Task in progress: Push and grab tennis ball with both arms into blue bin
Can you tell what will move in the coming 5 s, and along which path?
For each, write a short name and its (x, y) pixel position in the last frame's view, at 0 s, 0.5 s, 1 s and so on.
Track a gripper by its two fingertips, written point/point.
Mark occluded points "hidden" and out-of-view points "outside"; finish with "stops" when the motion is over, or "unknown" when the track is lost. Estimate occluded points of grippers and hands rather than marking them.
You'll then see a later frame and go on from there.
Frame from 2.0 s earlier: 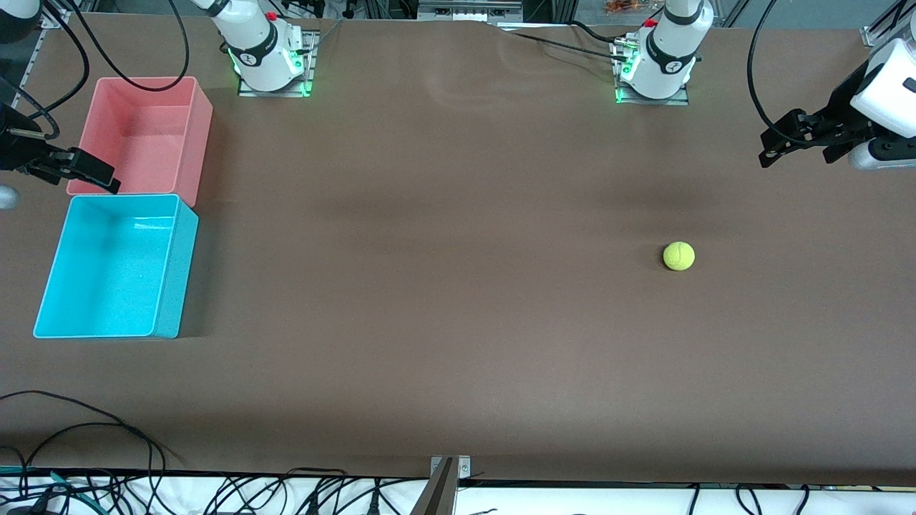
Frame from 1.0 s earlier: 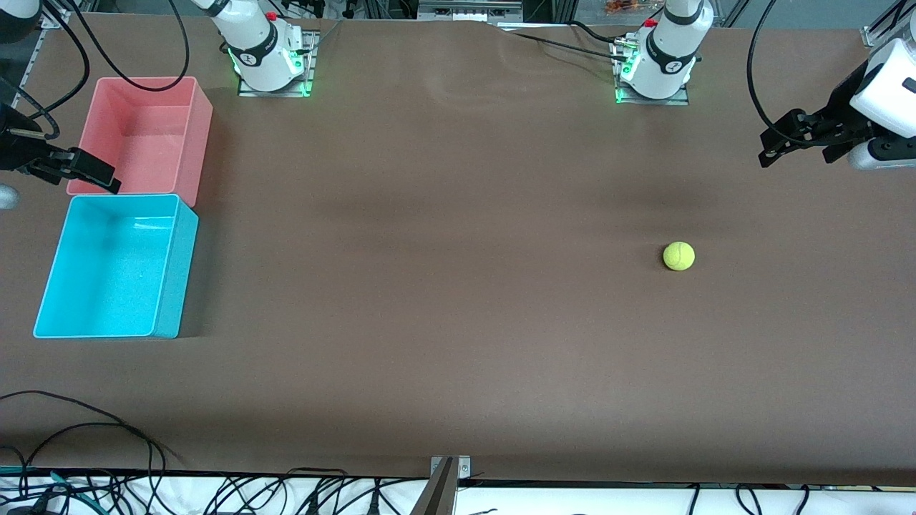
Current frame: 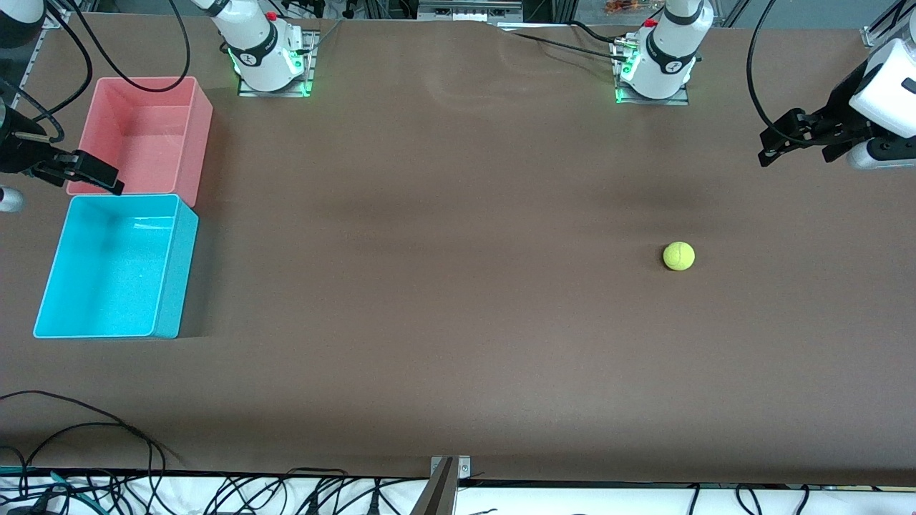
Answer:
robot's left gripper: (764, 159)/(822, 156) (763, 158)/(822, 155) (763, 158)/(822, 155) (762, 158)/(821, 154) (762, 158)/(820, 154) (761, 158)/(820, 154) (761, 156)/(819, 153) (760, 156)/(819, 153) (761, 156)/(819, 153) (760, 164)/(817, 159) (744, 182)/(797, 177)

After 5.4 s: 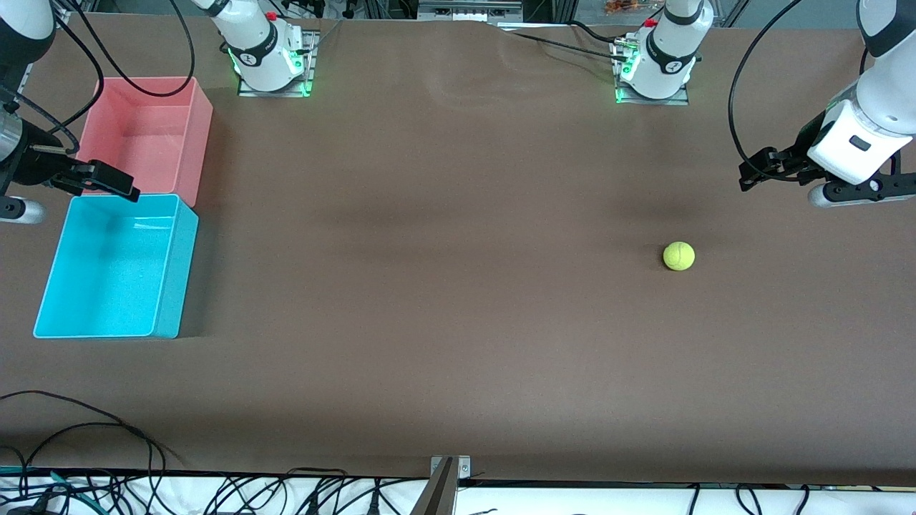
robot's left gripper: (744, 184)/(797, 179) (719, 210)/(768, 206) (700, 222)/(744, 218) (690, 224)/(731, 220) (683, 221)/(714, 222) (696, 221)/(697, 222) (709, 221)/(709, 222) (716, 229)/(716, 230) (721, 243)/(722, 243) (718, 249)/(718, 250) (714, 250)/(714, 250)
robot's right gripper: (83, 191)/(134, 196) (85, 191)/(135, 197) (85, 192)/(136, 197) (91, 193)/(141, 198) (91, 193)/(141, 198) (91, 193)/(141, 198) (92, 194)/(142, 198) (102, 196)/(151, 200) stops

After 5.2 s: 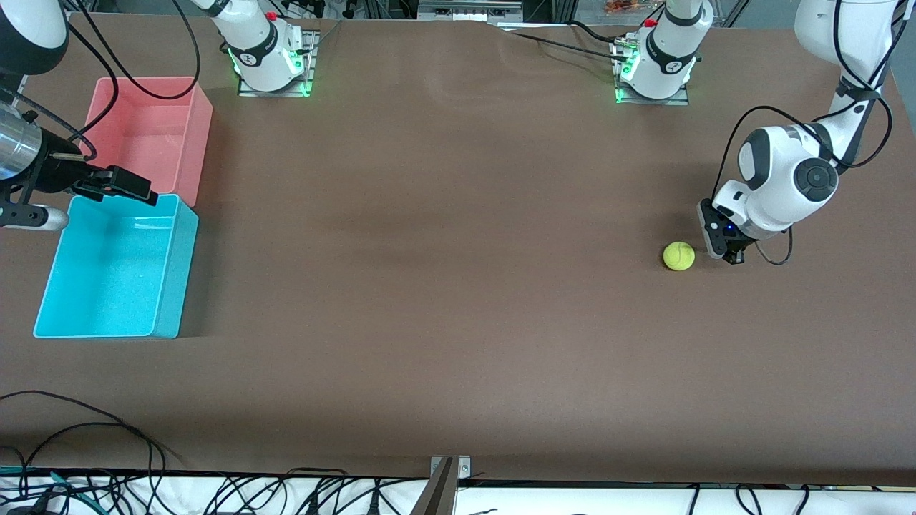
yellow tennis ball: (678, 256) (678, 256) (678, 256) (678, 256) (678, 256) (658, 257) (552, 257) (448, 255) (370, 254) (293, 253) (216, 252)
robot's left gripper: (712, 249)/(712, 249) (706, 251)/(706, 252) (700, 252)/(700, 252) (711, 260)/(711, 261) (710, 264)/(710, 264) (682, 265)/(682, 266) (648, 266)/(648, 267) (697, 253)/(708, 267) (716, 224)/(748, 257) (734, 201)/(776, 232) (763, 168)/(817, 195)
robot's right gripper: (104, 196)/(152, 200) (104, 196)/(152, 200) (104, 196)/(152, 200) (105, 196)/(154, 200) (105, 196)/(154, 200) (106, 197)/(155, 200) (106, 197)/(155, 201) (108, 200)/(157, 199) (121, 209)/(169, 186) (143, 220)/(180, 182) (155, 229)/(181, 186)

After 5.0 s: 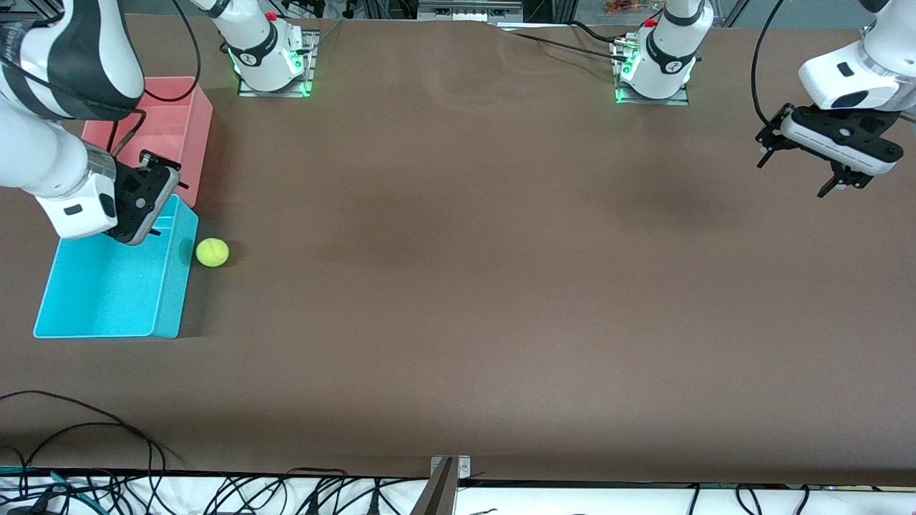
yellow tennis ball: (212, 252) (219, 249) (226, 247) (230, 245) (230, 245) (230, 245) (231, 245) (231, 245) (232, 245) (232, 243) (209, 236)
robot's left gripper: (763, 166)/(818, 193) (770, 142)/(829, 161) (764, 125)/(826, 137) (741, 119)/(803, 127) (756, 131)/(815, 135) (748, 130)/(807, 135) stops
robot's right gripper: (156, 230)/(181, 187) (180, 236)/(193, 194) (198, 240)/(206, 199) (214, 237)/(221, 199) (216, 239)/(223, 203) (212, 248)/(219, 213) (217, 256)/(224, 222) (219, 260)/(226, 226) (227, 258)/(232, 232) (228, 256)/(232, 233) (208, 249)/(212, 222)

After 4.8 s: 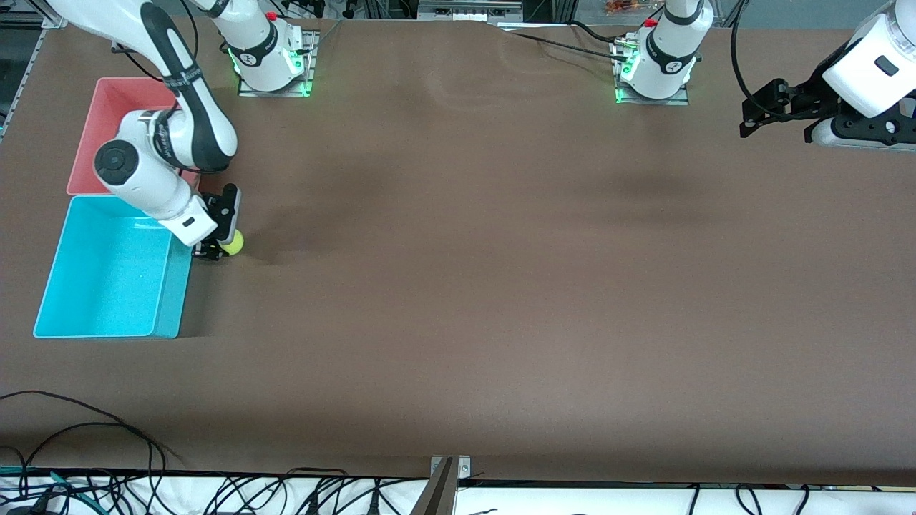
yellow tennis ball: (229, 240) (187, 231) (146, 229) (113, 229) (119, 235) (125, 235) stops
robot's left gripper: (745, 130)/(804, 135) (747, 131)/(806, 135) (752, 128)/(812, 133) (752, 128)/(813, 133) (753, 128)/(813, 132) (757, 128)/(819, 131) (753, 128)/(818, 130) (756, 129)/(821, 130) (757, 129)/(821, 130) (757, 128)/(822, 129) (746, 125)/(811, 127)
robot's right gripper: (223, 253)/(227, 229) (181, 246)/(186, 218) (131, 239)/(137, 212) (107, 243)/(114, 218) (116, 247)/(121, 222) (122, 247)/(126, 223) (122, 252)/(129, 221) (118, 256)/(126, 221) (111, 260)/(119, 223) (105, 259)/(114, 221) (105, 267)/(118, 226)

